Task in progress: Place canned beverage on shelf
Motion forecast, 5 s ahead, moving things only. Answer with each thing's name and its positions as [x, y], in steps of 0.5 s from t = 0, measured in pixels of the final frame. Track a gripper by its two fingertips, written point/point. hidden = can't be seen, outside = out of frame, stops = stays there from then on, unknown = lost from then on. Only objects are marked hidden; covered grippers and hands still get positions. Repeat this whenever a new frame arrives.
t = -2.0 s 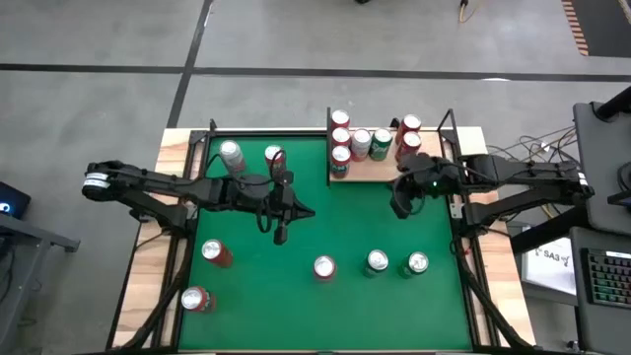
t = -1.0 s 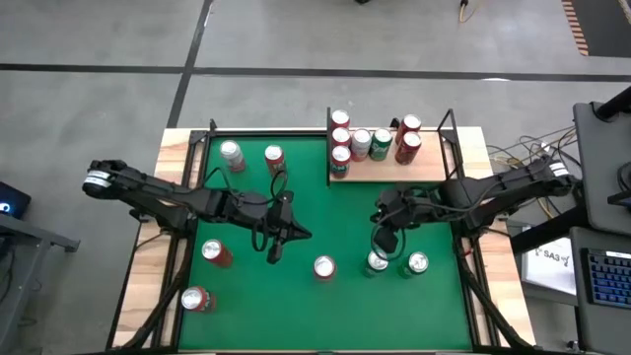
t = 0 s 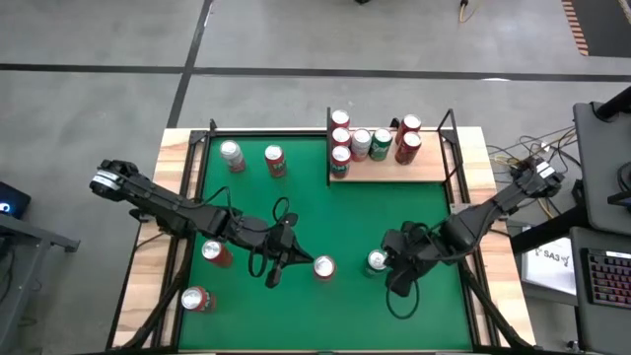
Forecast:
green soda can: [375, 263] [375, 263] [375, 263] [376, 262] [373, 255] [371, 248] [370, 192] [374, 160] stops
robot's left gripper: [312, 261]/[312, 261] [312, 262]/[312, 262] [313, 261]/[313, 261] [313, 260]/[313, 260] [313, 260]/[313, 260] [313, 254]/[313, 254] [307, 236]/[307, 236] [295, 215]/[295, 215] [288, 205]/[288, 205] [288, 200]/[288, 200] [289, 192]/[289, 192]
robot's right gripper: [385, 264]/[385, 263] [390, 263]/[390, 263] [386, 275]/[388, 256] [381, 273]/[383, 247] [377, 273]/[380, 249] [375, 263]/[379, 244] [374, 212]/[382, 195] [379, 176]/[389, 162] [374, 176]/[385, 162] [376, 174]/[388, 161] [378, 169]/[390, 157]

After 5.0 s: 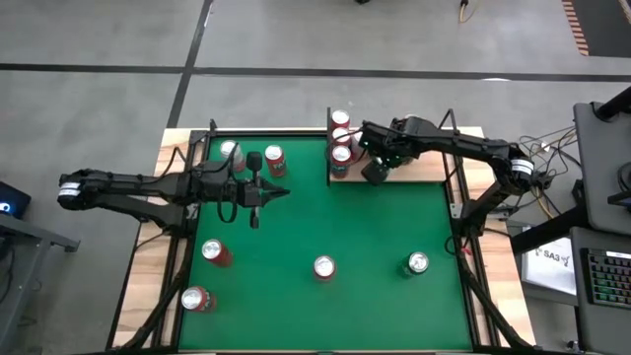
robot's right gripper: [378, 169]/[390, 157] [378, 168]/[391, 156] [378, 168]/[391, 157] [380, 168]/[394, 158] [376, 165]/[391, 154] [374, 165]/[391, 152] [374, 160]/[391, 147] [371, 165]/[385, 154] [383, 178]/[383, 178] [384, 169]/[384, 169] [385, 168]/[385, 168]

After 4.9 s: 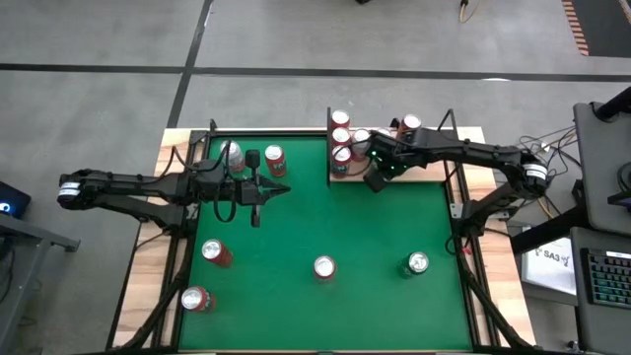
robot's right gripper: [384, 170]/[384, 170] [385, 167]/[385, 167] [384, 164]/[384, 164] [383, 162]/[383, 162] [383, 155]/[383, 155] [390, 162]/[390, 162] [380, 121]/[380, 121] [380, 121]/[380, 121] [382, 119]/[382, 119] [384, 123]/[384, 123] [391, 161]/[391, 161]

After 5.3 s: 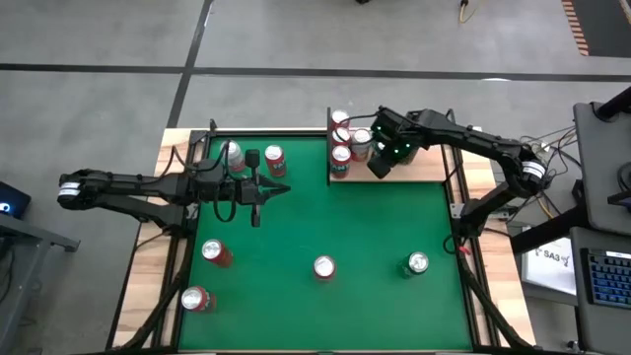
robot's right gripper: [385, 160]/[385, 160] [388, 155]/[388, 155] [389, 153]/[389, 153] [391, 153]/[391, 153] [385, 163]/[385, 163] [402, 166]/[402, 166] [415, 121]/[415, 121] [413, 117]/[413, 117] [410, 116]/[410, 116] [406, 120]/[406, 120] [404, 118]/[404, 118]

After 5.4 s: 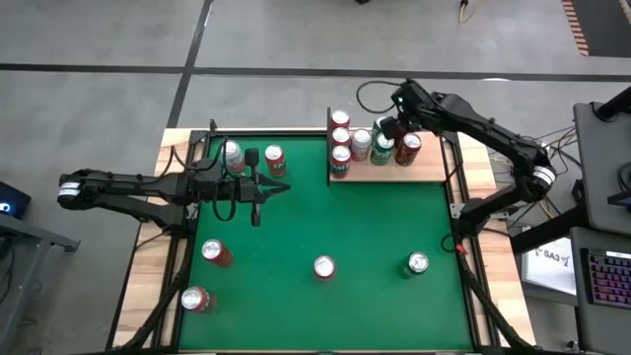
robot's left gripper: [290, 187]/[290, 187] [290, 187]/[290, 187] [290, 187]/[290, 187] [290, 187]/[290, 187] [290, 187]/[290, 187] [290, 187]/[290, 187] [290, 187]/[290, 187] [290, 187]/[290, 187] [299, 221]/[299, 221] [308, 251]/[308, 251] [307, 266]/[307, 266]
robot's right gripper: [404, 119]/[404, 119] [411, 158]/[411, 158] [413, 158]/[413, 158] [427, 151]/[427, 151] [423, 143]/[423, 143] [420, 143]/[420, 143] [419, 142]/[419, 142] [412, 138]/[412, 138] [386, 164]/[386, 164] [376, 201]/[376, 201] [366, 212]/[366, 212]

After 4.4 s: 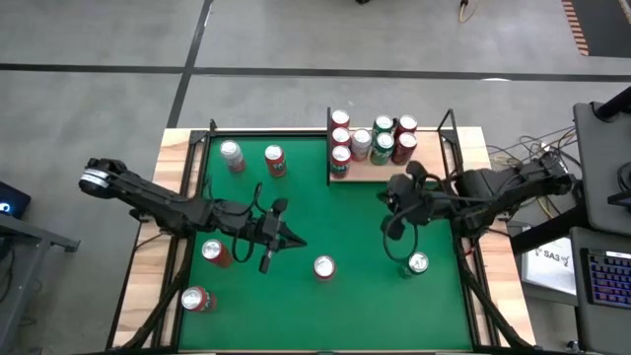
red soda can: [324, 268] [324, 268] [324, 268] [324, 268] [324, 268] [324, 268] [328, 258] [335, 241] [348, 223] [383, 200] [417, 176]
robot's left gripper: [306, 245]/[306, 245] [308, 264]/[308, 264] [305, 278]/[305, 278] [305, 282]/[305, 282] [305, 282]/[305, 282] [305, 282]/[305, 282] [306, 281]/[306, 281] [306, 281]/[306, 281] [309, 280]/[309, 280] [310, 277]/[310, 277] [307, 263]/[307, 263]
robot's right gripper: [377, 196]/[377, 196] [368, 210]/[368, 210] [359, 233]/[359, 233] [341, 257]/[341, 255] [333, 277]/[333, 252] [326, 277]/[328, 250] [322, 278]/[324, 251] [321, 271]/[323, 252] [348, 221]/[355, 202] [391, 184]/[405, 171] [415, 176]/[430, 167]

